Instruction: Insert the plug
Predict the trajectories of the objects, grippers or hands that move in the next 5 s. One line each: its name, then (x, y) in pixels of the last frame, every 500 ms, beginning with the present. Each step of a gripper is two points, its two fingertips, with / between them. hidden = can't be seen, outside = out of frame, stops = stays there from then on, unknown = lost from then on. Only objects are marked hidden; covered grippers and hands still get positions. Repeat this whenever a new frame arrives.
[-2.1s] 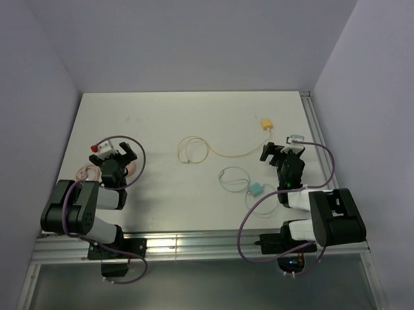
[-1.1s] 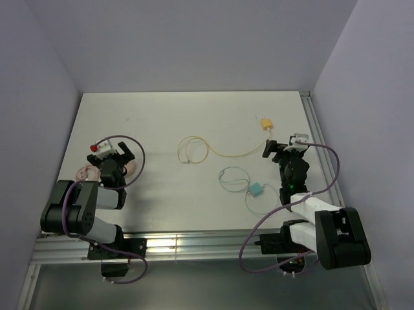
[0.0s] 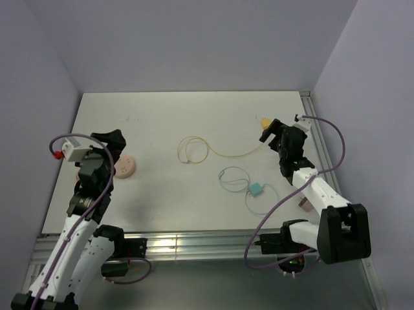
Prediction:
teal charger plug with cable: (256, 189) (256, 189) (256, 189) (256, 189) (255, 189) (254, 189) (251, 175) (236, 168) (212, 186) (208, 195) (206, 196)
robot's left gripper: (106, 147)/(118, 130) (132, 145)/(147, 136) (157, 147)/(172, 144) (160, 150)/(174, 148) (159, 150)/(173, 148) (157, 149)/(171, 148) (157, 148)/(171, 147) (171, 151)/(182, 151) (194, 172)/(205, 173) (198, 186)/(209, 188) (205, 196)/(212, 198)
robot's right gripper: (265, 131)/(283, 140) (264, 149)/(278, 159) (256, 169)/(267, 181) (253, 179)/(265, 191) (252, 181)/(263, 194) (253, 185)/(258, 190) (254, 166)/(262, 171) (225, 159)/(233, 156) (206, 191)/(211, 181) (204, 198)/(209, 187) (203, 202)/(207, 191)

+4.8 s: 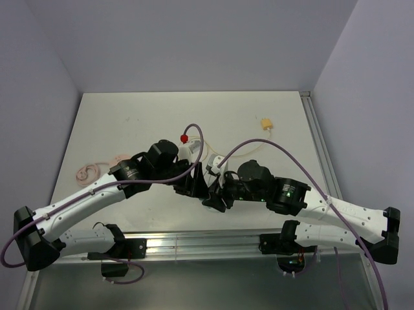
teal charger plug with cable: (206, 196) (206, 196) (195, 184) (140, 89) hidden (105, 164) (110, 165) (112, 162) stops
robot's left gripper: (202, 193)/(211, 196) (207, 197)/(212, 198) (192, 180)/(198, 180) (131, 84)/(139, 82) (66, 69)/(74, 65) (96, 158)/(103, 154) (105, 163)/(111, 159) (106, 160)/(112, 157) (106, 163)/(113, 160) (107, 163)/(113, 161) (108, 160)/(114, 158)
robot's right gripper: (202, 201)/(207, 190) (203, 202)/(207, 191) (209, 190)/(224, 172) (211, 185)/(229, 173) (203, 193)/(220, 180) (203, 199)/(219, 185) (204, 201)/(220, 187) stops

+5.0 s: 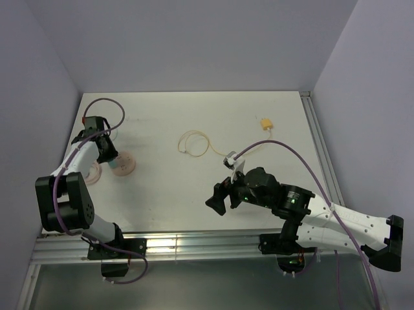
teal charger plug with cable: (113, 163) (126, 160) (129, 156) (130, 154) (130, 154) (129, 154) hidden hidden (128, 154) stops
round pink power socket: (123, 163) (135, 158) (137, 155) stops
robot's left gripper: (108, 160)/(114, 158) (121, 159)/(126, 155) (126, 157)/(132, 153) (125, 155)/(131, 153) (124, 155)/(131, 152) (116, 169)/(136, 158) (145, 164)/(161, 155) (170, 179)/(183, 174) (174, 187)/(186, 186) (170, 189)/(183, 187) (167, 188)/(180, 184)
robot's right gripper: (206, 201)/(221, 187) (206, 201)/(221, 187) (206, 200)/(222, 186) (206, 200)/(222, 186) (206, 201)/(221, 187) (204, 200)/(220, 187) (212, 181)/(232, 176) (250, 155)/(269, 164) (302, 166)/(312, 186) (309, 178)/(313, 199) (308, 185)/(313, 204)

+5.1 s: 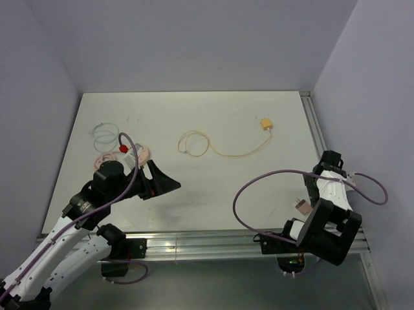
brownish-pink plug adapter: (303, 207) (303, 207) (303, 207) (303, 207) (303, 209) (303, 212) hidden hidden (325, 236) (325, 236) hidden
robot's left gripper: (167, 188)/(180, 184) (166, 190)/(179, 187) (169, 190)/(182, 187) (169, 189)/(183, 187) (170, 186)/(184, 184) (170, 185)/(184, 184) (170, 186)/(184, 184) (187, 191)/(194, 190) (222, 191)/(226, 191) (254, 194)/(255, 194) (269, 201)/(274, 202)
robot's right gripper: (308, 186)/(313, 205) (302, 182)/(309, 202) (302, 187)/(309, 205) (303, 195)/(308, 211) (302, 201)/(308, 216) (306, 203)/(306, 204) (304, 191)/(305, 192) (309, 188)/(309, 188) (313, 199)/(313, 199) (317, 196)/(317, 196) (318, 192)/(318, 192)

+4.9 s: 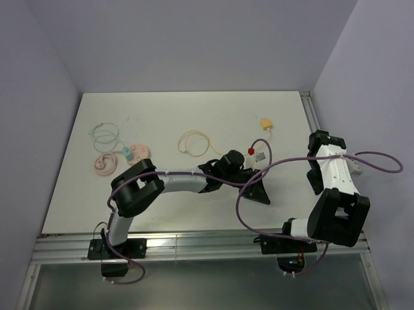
brownish-pink plug adapter: hidden hidden hidden hidden (325, 236) (325, 236) (325, 236) (325, 236) (323, 233) (316, 217) (309, 203)
robot's left gripper: (266, 202)/(270, 203) (285, 202)/(287, 202) (282, 216)/(284, 217) (257, 192)/(259, 192) (240, 181)/(242, 181) (236, 181)/(238, 181) (233, 177)/(236, 177) (233, 175)/(236, 175) (235, 175)/(237, 175) (234, 174)/(236, 174) (233, 171)/(237, 171)
robot's right gripper: (318, 195)/(318, 195) (321, 171)/(321, 171) (326, 186)/(326, 186) (332, 214)/(332, 214) (334, 241)/(334, 241) (338, 248)/(338, 248) (333, 248)/(333, 248) (337, 250)/(337, 250) (332, 246)/(332, 246) (322, 217)/(322, 217) (325, 194)/(325, 194)

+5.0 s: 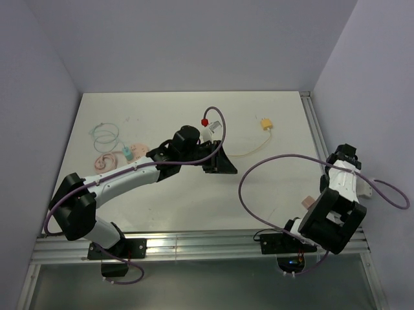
brownish-pink plug adapter: (309, 203) (309, 203) (309, 203) (309, 203) (309, 203) (309, 203) (308, 201) (307, 197) (302, 186) (271, 154) (232, 151)
robot's left gripper: (233, 171)/(237, 171) (230, 173)/(239, 172) (229, 170)/(238, 169) (229, 171)/(238, 170) (229, 171)/(238, 170) (229, 170)/(238, 170) (229, 170)/(238, 170) (229, 172)/(237, 171) (225, 170)/(234, 169) (204, 169)/(215, 169) (195, 169)/(207, 170)
robot's right gripper: (324, 195)/(324, 195) (318, 187)/(319, 194) (312, 180)/(319, 201) (306, 189)/(314, 209) (305, 191)/(313, 210) (309, 188)/(317, 207) (306, 190)/(314, 207) (305, 192)/(310, 202) (300, 182)/(306, 193) (269, 149)/(276, 158) (223, 145)/(231, 152)

